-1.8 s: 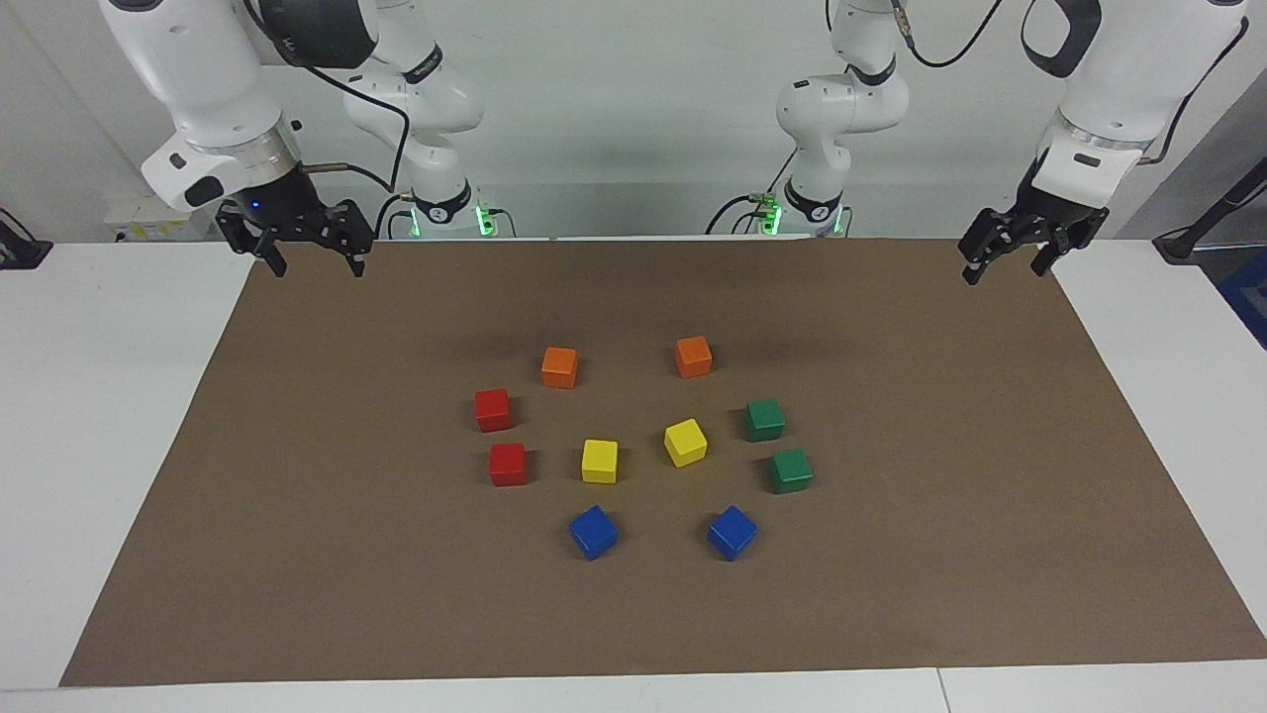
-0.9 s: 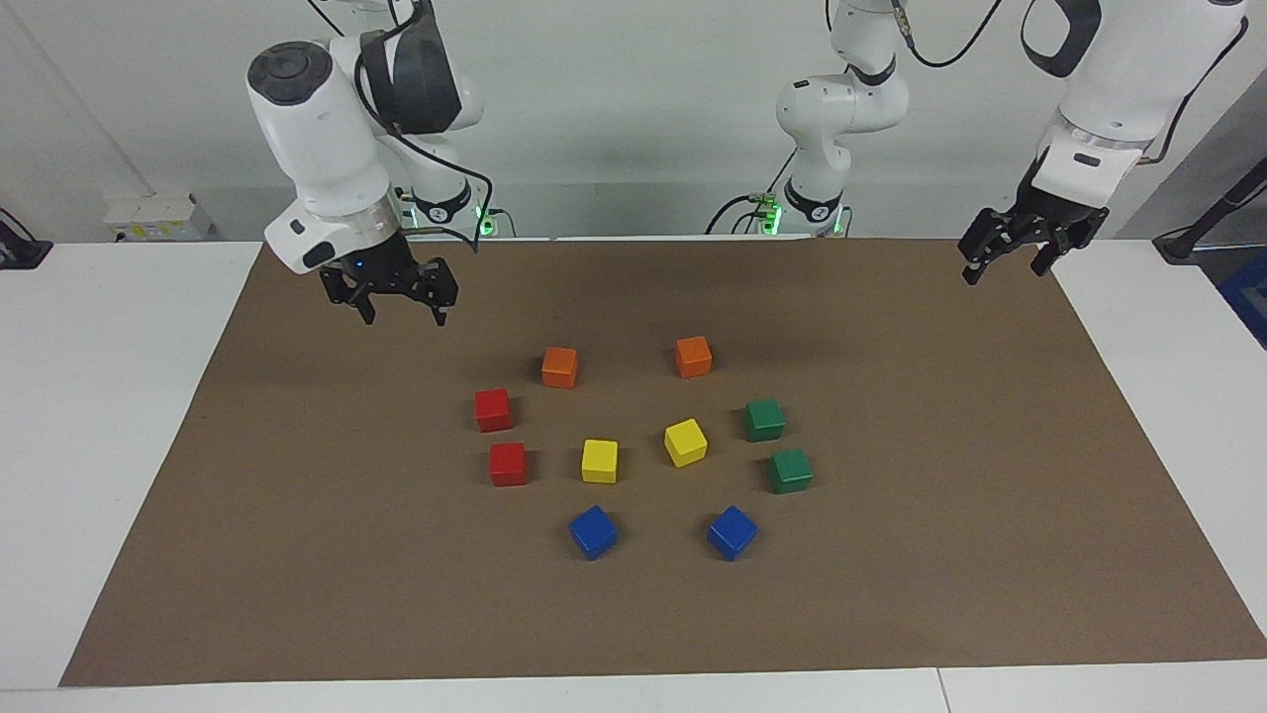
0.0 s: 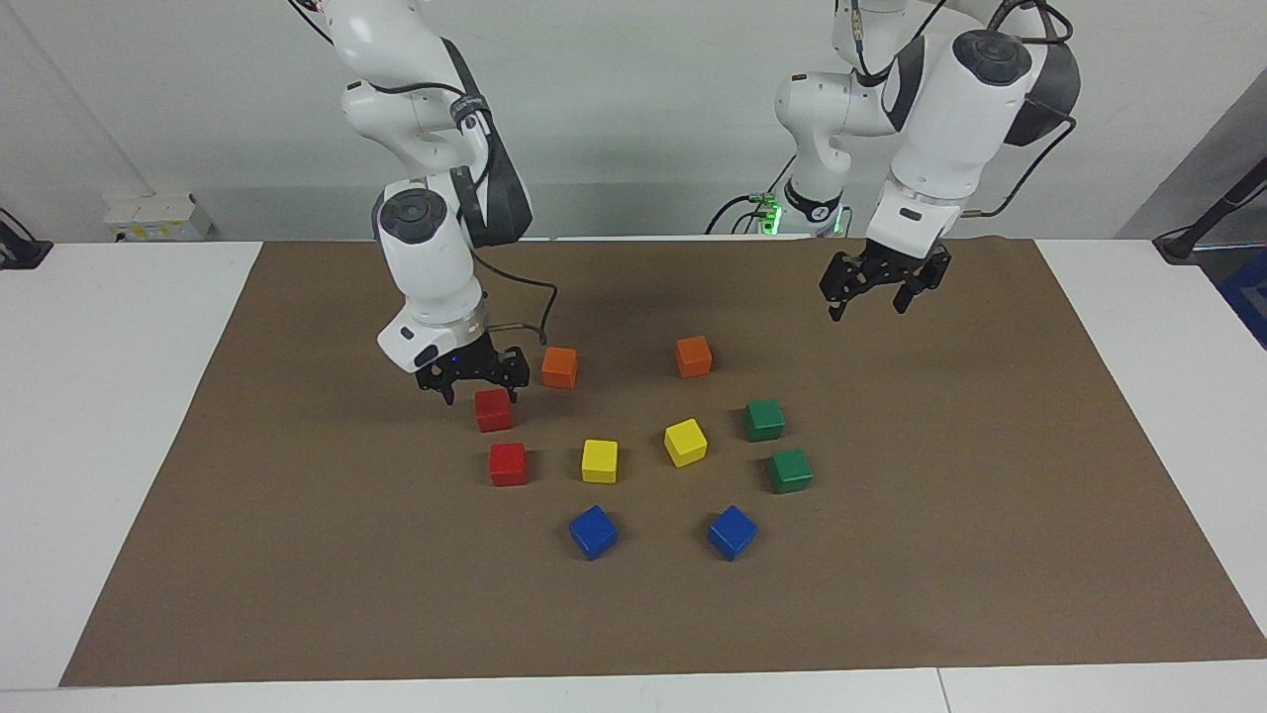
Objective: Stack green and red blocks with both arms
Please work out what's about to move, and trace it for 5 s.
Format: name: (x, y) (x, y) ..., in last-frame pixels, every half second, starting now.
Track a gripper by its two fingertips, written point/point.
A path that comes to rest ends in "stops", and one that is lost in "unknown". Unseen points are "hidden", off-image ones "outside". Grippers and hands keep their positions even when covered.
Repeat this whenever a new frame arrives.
red block: (493, 410) (493, 410) (493, 410) (493, 410) (426, 415) (350, 418) (345, 424) (354, 430) stops
green block: (764, 420) (764, 420) (764, 420) (764, 420) (764, 420) (761, 421) (811, 419) (927, 400) (990, 406) stops
robot's left gripper: (840, 316)/(899, 309) (779, 356)/(835, 349) (761, 384)/(815, 379) (741, 406)/(792, 400) (730, 417)/(780, 412) (739, 421)/(768, 417) (771, 424)/(800, 419) (901, 398)/(932, 393) (966, 403)/(996, 401) stops
robot's right gripper: (453, 401)/(511, 400) (460, 404)/(517, 401) (462, 408)/(517, 403) (470, 415)/(515, 410) (428, 418)/(461, 414) (320, 421)/(354, 418) (332, 426)/(365, 423) (337, 433)/(370, 431) (345, 436)/(378, 433) (330, 429)/(385, 425) (334, 388)/(399, 387)

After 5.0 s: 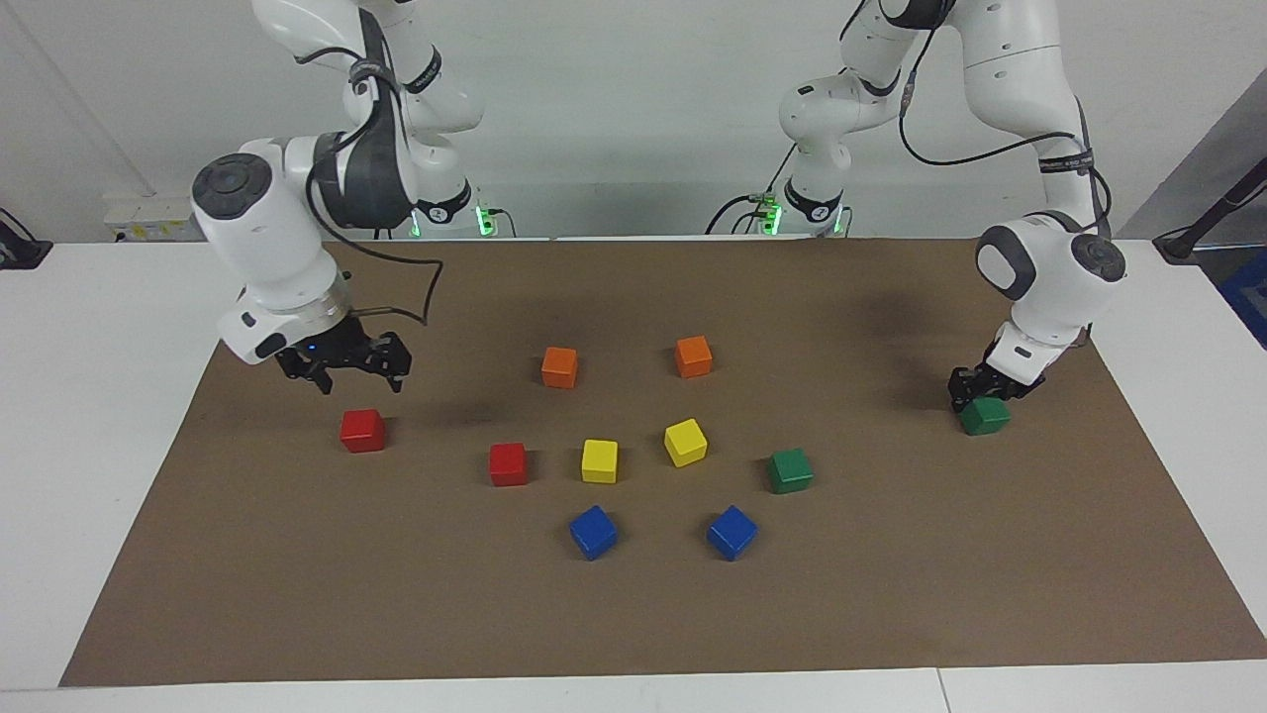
red block: (509, 463) (509, 463) (509, 463) (509, 463) (497, 459) (391, 433) (325, 424) (336, 422) (344, 416) stops
green block: (790, 469) (790, 469) (790, 469) (790, 469) (790, 469) (792, 469) (853, 444) (958, 402) (1012, 387) (1012, 392) (1003, 397)
robot's left gripper: (961, 410)/(991, 409) (971, 396)/(1024, 397) (894, 405)/(953, 401) (790, 445)/(848, 443) (775, 482)/(831, 481) (769, 482)/(811, 480) (804, 474)/(836, 470) (952, 403)/(985, 401) (1004, 396)/(1035, 393) (995, 402)/(1026, 400) (988, 407)/(1018, 404)
robot's right gripper: (328, 389)/(393, 388) (437, 425)/(500, 427) (467, 458)/(526, 461) (476, 473)/(533, 475) (490, 472)/(523, 473) (361, 436)/(400, 436) (304, 439)/(341, 438) (321, 429)/(357, 428) (328, 423)/(363, 422) stops

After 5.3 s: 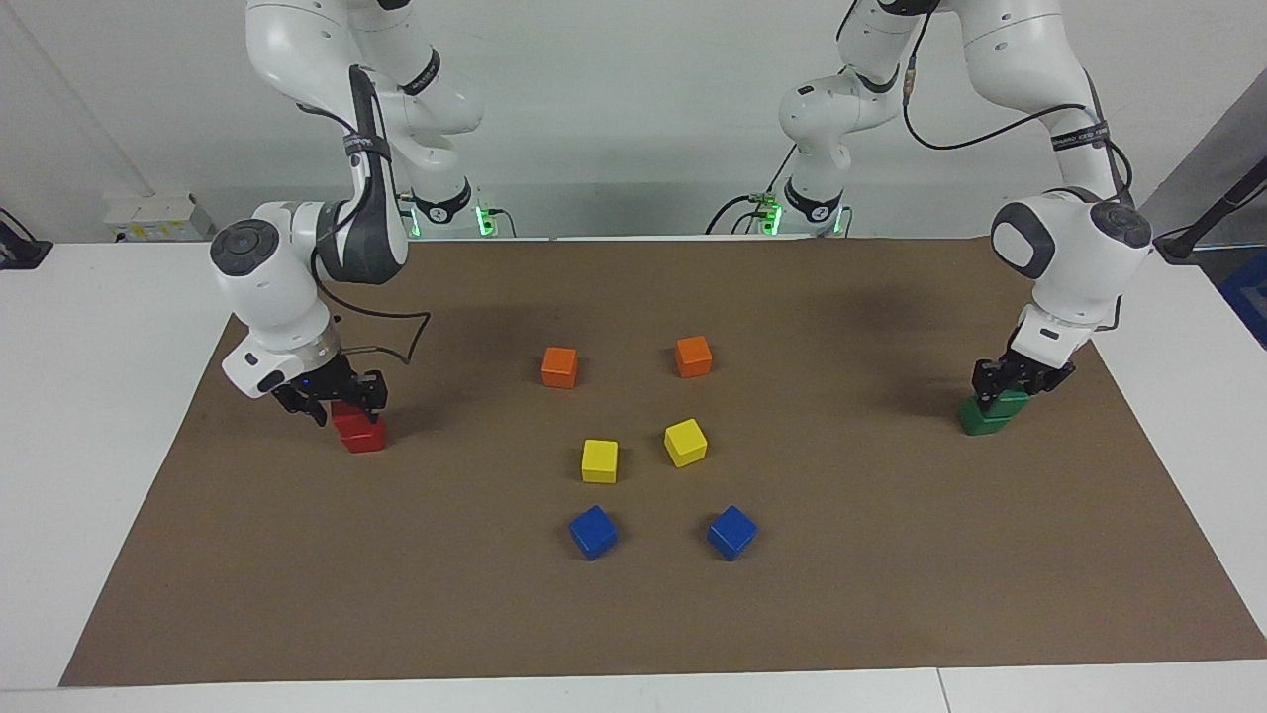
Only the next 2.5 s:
robot's left gripper: (988, 408)/(1019, 405) (976, 405)/(1029, 402) (1029, 368)/(1089, 365) (1045, 309)/(1109, 303) (1024, 278)/(1090, 274) (985, 262)/(1051, 259)
robot's right gripper: (325, 422)/(371, 420) (314, 420)/(374, 418) (293, 378)/(360, 376) (280, 284)/(352, 280) (266, 280)/(339, 277) (264, 280)/(337, 278)

